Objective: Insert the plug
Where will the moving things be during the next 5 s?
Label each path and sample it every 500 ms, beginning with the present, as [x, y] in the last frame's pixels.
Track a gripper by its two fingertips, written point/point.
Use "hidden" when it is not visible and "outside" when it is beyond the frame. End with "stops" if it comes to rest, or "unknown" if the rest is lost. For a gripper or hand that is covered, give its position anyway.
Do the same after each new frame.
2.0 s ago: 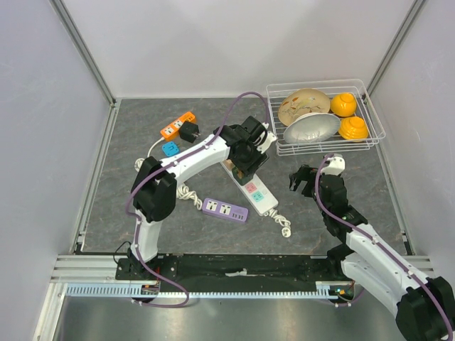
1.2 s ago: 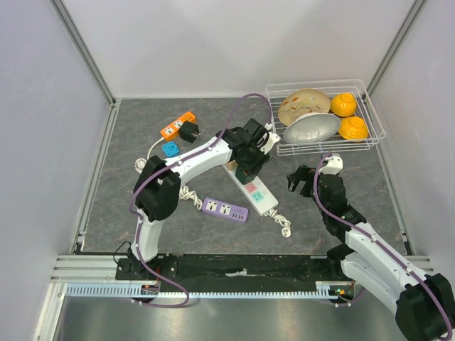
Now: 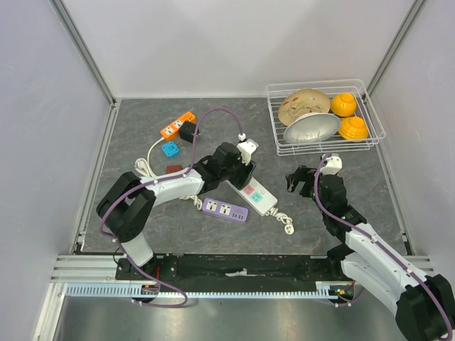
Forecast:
dark red cube plug: [175, 174] [175, 174] hidden hidden hidden [175, 174] [175, 174] [181, 171] [193, 165] [206, 158] [223, 164]
robot's left gripper: [239, 170]/[249, 178] [229, 174]/[244, 186] [232, 165]/[238, 167] [236, 175]/[236, 175] [236, 176]/[237, 176] [195, 142]/[217, 144] [162, 165]/[184, 162] [166, 171]/[184, 169] [170, 174]/[184, 173] [185, 152]/[199, 154] [221, 160]/[233, 169]
robot's right gripper: [287, 175]/[309, 178] [287, 174]/[308, 175] [279, 179]/[300, 177] [277, 182]/[297, 180] [276, 184]/[296, 182] [271, 187]/[290, 182] [269, 189]/[287, 184] [268, 190]/[287, 186] [268, 191]/[287, 186] [265, 184]/[281, 182] [252, 173]/[262, 177]

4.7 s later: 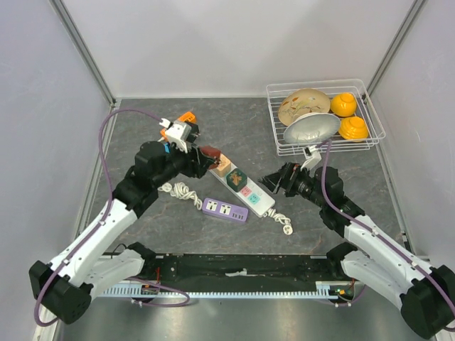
dark red cube plug: [210, 156] [230, 167] [243, 176] [243, 180] hidden hidden [243, 182] [246, 185] [246, 188] stops
robot's left gripper: [201, 153]/[214, 158] [226, 163]/[239, 173] [235, 168]/[248, 180] [235, 171]/[247, 183] [235, 175]/[246, 188] [232, 174]/[245, 192] [227, 167]/[241, 187] [229, 171]/[237, 192] [238, 178]/[241, 198] [242, 182]/[244, 194] [240, 182]/[244, 193]
robot's right gripper: [259, 179]/[273, 180] [251, 172]/[262, 175] [242, 171]/[257, 171] [239, 176]/[253, 174] [237, 181]/[246, 179] [237, 185]/[245, 181] [251, 179]/[259, 175] [250, 188]/[252, 177] [251, 192]/[251, 180] [250, 192]/[250, 180] [251, 193]/[255, 177]

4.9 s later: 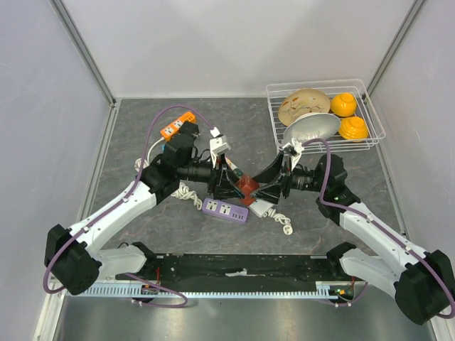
dark red cube plug: [247, 189] [247, 189] [249, 193] [254, 195] [256, 195] [256, 195] [254, 196] [254, 196] hidden hidden hidden
robot's left gripper: [242, 183]/[244, 194] [237, 181]/[247, 191] [240, 185]/[251, 196] [245, 188]/[257, 198] [247, 188]/[258, 198] [248, 187]/[259, 197] [246, 189]/[257, 199] [246, 190]/[257, 200] [248, 190]/[259, 200] [248, 194]/[260, 202] [250, 194]/[262, 202]
robot's right gripper: [250, 193]/[252, 179] [272, 171]/[290, 165] [296, 170]/[319, 173] [296, 171]/[319, 173] [296, 170]/[319, 173] [296, 171]/[318, 174] [296, 171]/[318, 173] [295, 171]/[318, 173] stops

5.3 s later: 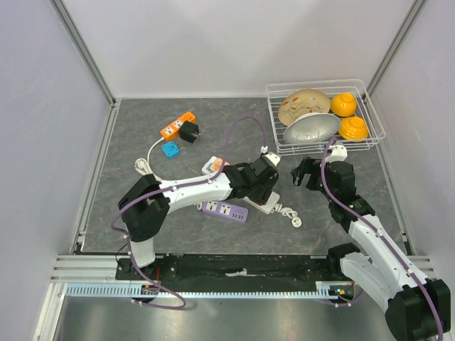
white power strip: [241, 185] [257, 178] stops
beige cube plug: [220, 168] [236, 163] hidden [236, 163] stops
dark red cube plug: [260, 195] [276, 185] stops
blue plug adapter: [170, 149] [170, 149] [170, 149] hidden [171, 151] [171, 151] [171, 151] [171, 153] [179, 157] [204, 165] [232, 172]
robot's left gripper: [252, 193]/[265, 200] [270, 183]/[283, 190] [256, 170]/[278, 179] [177, 173]/[199, 173] [163, 159]/[183, 155] [166, 149]/[183, 145] [163, 154]/[179, 151] [166, 154]/[179, 151] [169, 159]/[183, 156] [196, 164]/[210, 166] [220, 174]/[233, 182]
robot's right gripper: [293, 171]/[315, 172] [306, 156]/[330, 159] [308, 156]/[334, 156] [293, 167]/[316, 165] [287, 172]/[308, 170] [285, 174]/[305, 171] [284, 174]/[305, 171] [284, 175]/[304, 171] [281, 177]/[300, 173] [266, 178]/[281, 176] [239, 174]/[250, 177]

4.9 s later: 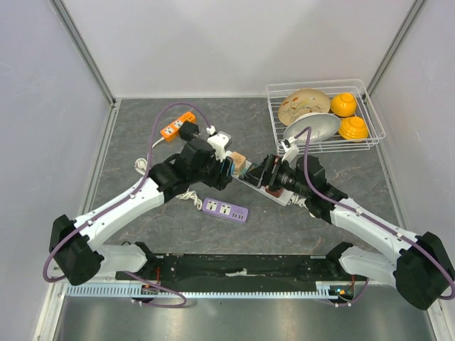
blue plug adapter: [229, 169] [236, 176] [239, 179] [240, 178] [242, 178] [240, 178] [238, 177] [231, 173] [203, 171] [179, 171] [181, 171]
robot's left gripper: [217, 171]/[231, 178] [227, 178]/[239, 188] [228, 177]/[241, 187] [221, 172]/[238, 184] [218, 167]/[229, 172] [232, 171]/[236, 175] [238, 176]/[238, 176] [226, 174]/[227, 174] [185, 166]/[186, 166] [176, 172]/[177, 172] [174, 172]/[175, 172]
robot's right gripper: [240, 177]/[253, 179] [234, 171]/[245, 176] [237, 173]/[239, 174] [242, 173]/[243, 174] [245, 174]/[246, 174] [243, 172]/[244, 172] [243, 172]/[243, 172] [242, 178]/[250, 170] [237, 207]/[250, 191] [234, 225]/[243, 205] [230, 213]/[236, 202]

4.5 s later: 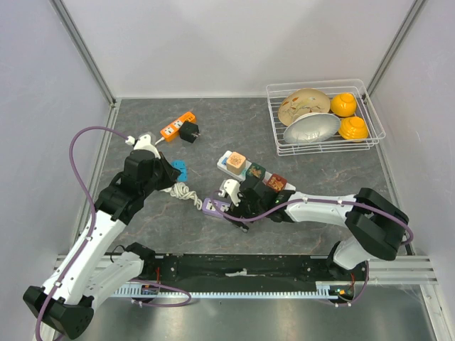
blue plug adapter: [178, 170] [181, 171] [184, 171] [187, 171] [187, 175] [188, 178] [193, 195] [194, 197] stops
purple power strip: [225, 210] [221, 210] [216, 209] [211, 208] [208, 212] [205, 216] stops
robot's left gripper: [177, 172]/[177, 171] [175, 172]/[175, 172] [173, 170]/[173, 170] [185, 172]/[186, 172] [188, 177]/[188, 177] [187, 179]/[187, 179] [193, 192]/[193, 192] [193, 194]/[194, 193] [195, 195]/[196, 195] stops
robot's right gripper: [234, 225]/[243, 204] [231, 215]/[236, 204] [225, 201]/[235, 193] [215, 222]/[227, 212] [208, 224]/[225, 210] [202, 236]/[215, 221] [246, 190]/[267, 183] [262, 190]/[283, 185] [261, 187]/[282, 182] stops

